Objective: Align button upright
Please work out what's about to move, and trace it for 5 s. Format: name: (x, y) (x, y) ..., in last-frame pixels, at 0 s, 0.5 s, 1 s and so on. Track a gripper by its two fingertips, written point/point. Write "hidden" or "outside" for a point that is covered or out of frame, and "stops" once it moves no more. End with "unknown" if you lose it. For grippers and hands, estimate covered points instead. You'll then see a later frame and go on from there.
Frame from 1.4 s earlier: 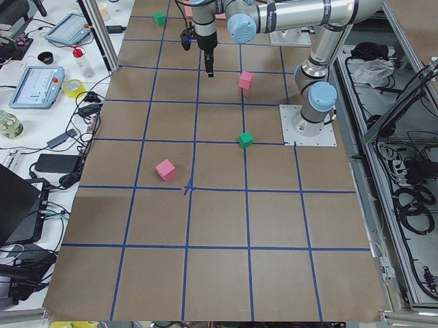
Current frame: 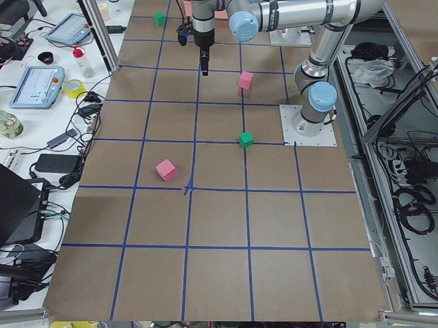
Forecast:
robot's left gripper: (206, 76)/(206, 62) (206, 76)/(206, 62) (208, 74)/(208, 60) (211, 71)/(212, 57) stops

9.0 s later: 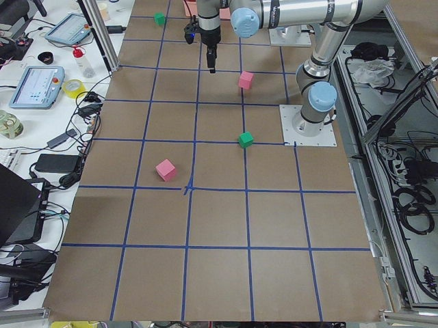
robot's left gripper: (213, 74)/(215, 60) (213, 74)/(215, 60) (214, 74)/(215, 61) (214, 74)/(215, 60) (214, 72)/(216, 58) (215, 72)/(216, 58) (214, 71)/(216, 58) (214, 73)/(215, 59) (218, 71)/(219, 57) (230, 72)/(230, 58) (235, 67)/(235, 54)
robot's right gripper: (213, 9)/(212, 1) (214, 9)/(213, 2) (214, 8)/(213, 4) (213, 5)/(212, 2) outside outside (191, 16)/(190, 12) (194, 50)/(195, 46) (203, 67)/(203, 62) (207, 71)/(207, 67) (208, 72)/(208, 68)

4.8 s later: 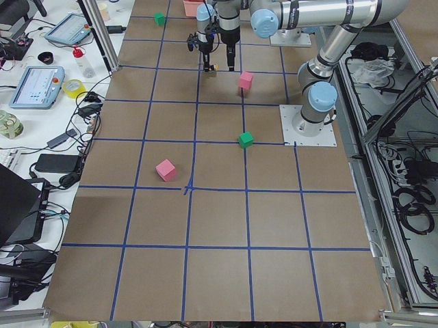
robot's left gripper: (234, 69)/(234, 56) (235, 70)/(236, 57) (240, 77)/(241, 64) (239, 78)/(241, 65) (237, 78)/(240, 65) (232, 76)/(235, 63) (224, 74)/(226, 61) (222, 75)/(222, 62) (218, 74)/(218, 62) (216, 76)/(216, 64) (214, 76)/(215, 65)
robot's right gripper: (208, 72)/(207, 67) (208, 72)/(208, 68) (208, 70)/(207, 62) (198, 33)/(195, 24) outside outside outside outside outside outside outside

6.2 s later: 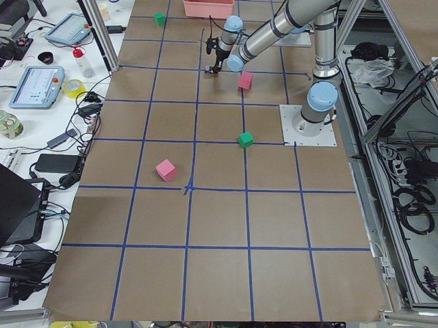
yellow-capped black push button: (211, 69) (214, 67) (217, 65) (220, 62) (220, 65) (219, 67) (217, 61) (215, 56) hidden hidden hidden
robot's left gripper: (216, 73)/(216, 68) (222, 74)/(222, 70) (225, 66)/(225, 61) (226, 65)/(225, 60) (224, 69)/(224, 63) (223, 70)/(224, 64) (221, 64)/(222, 58) (220, 52)/(217, 47) (220, 47)/(214, 43) (218, 47)/(212, 44) (215, 53)/(209, 51)

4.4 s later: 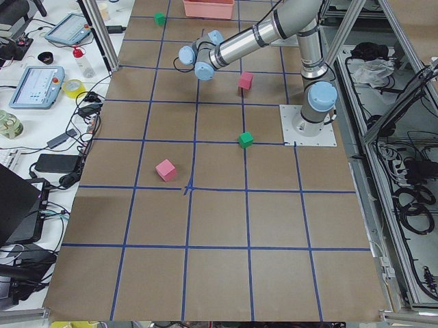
robot's left gripper: (218, 46)/(212, 43) (215, 52)/(209, 50) (214, 56)/(208, 54) (214, 59)/(208, 57) (215, 60)/(208, 58) (217, 59)/(204, 56) (218, 59)/(204, 55) (213, 67)/(200, 60) (199, 79)/(190, 65) (190, 88)/(190, 73) (195, 73)/(195, 58)

